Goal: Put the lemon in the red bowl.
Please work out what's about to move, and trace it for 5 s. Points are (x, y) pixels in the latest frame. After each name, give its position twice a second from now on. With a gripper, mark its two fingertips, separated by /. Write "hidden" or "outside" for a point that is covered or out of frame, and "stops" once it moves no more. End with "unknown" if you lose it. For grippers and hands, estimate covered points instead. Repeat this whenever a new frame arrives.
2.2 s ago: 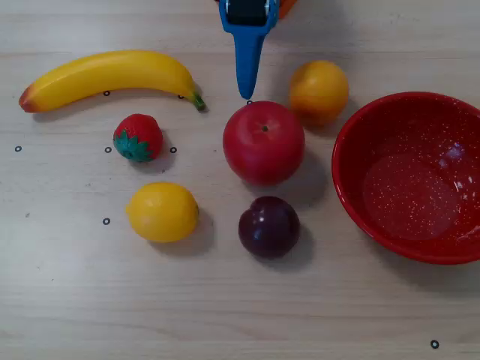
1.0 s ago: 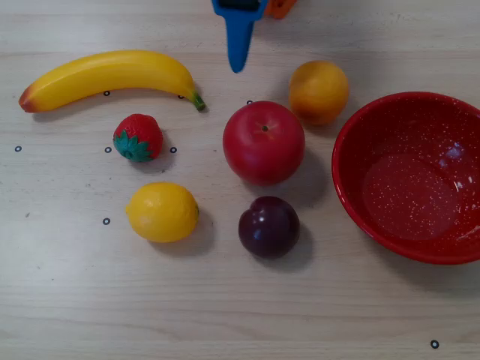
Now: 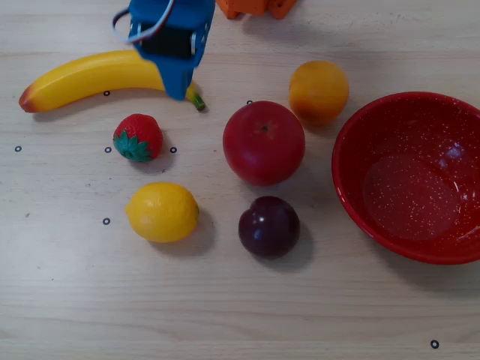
blue gripper: (178, 99)/(179, 94) (148, 200)/(158, 145) (151, 250)/(161, 156) (157, 268)/(163, 167) (160, 280)/(165, 174) (160, 288)/(165, 180) (161, 284)/(165, 179) (162, 279)/(166, 178) (160, 275)/(164, 177) (154, 272)/(159, 175) (148, 269)/(155, 172)

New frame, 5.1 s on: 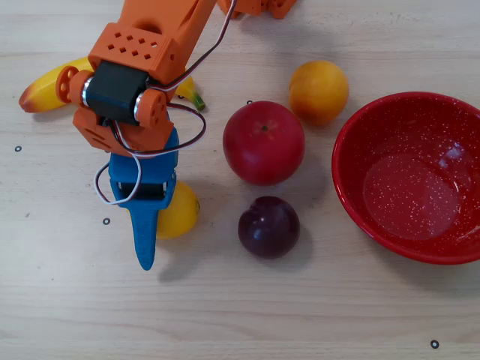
yellow lemon: (163, 209) (164, 211) (164, 212) (163, 205) (163, 201) (195, 151) (247, 67) (385, 90) (406, 142) (434, 190) (442, 212)
blue gripper: (147, 268)/(154, 172) (161, 272)/(165, 176) (167, 272)/(169, 177) (169, 259)/(169, 176) (171, 246)/(169, 175) (204, 195)/(201, 127) (259, 115)/(253, 47) (428, 122)/(370, 69) (449, 168)/(386, 125) (452, 179)/(402, 147) (385, 120)/(364, 106)

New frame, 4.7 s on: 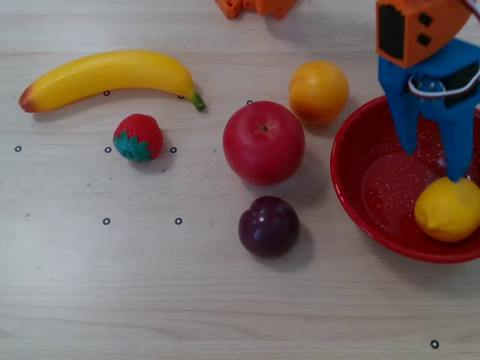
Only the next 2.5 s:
yellow lemon: (449, 209) (437, 213) (441, 214) stops
blue gripper: (455, 180)/(410, 152) (338, 80)/(334, 76) (253, 83)/(253, 79) (248, 106)/(248, 100) (251, 98)/(251, 94) (251, 98)/(251, 94)

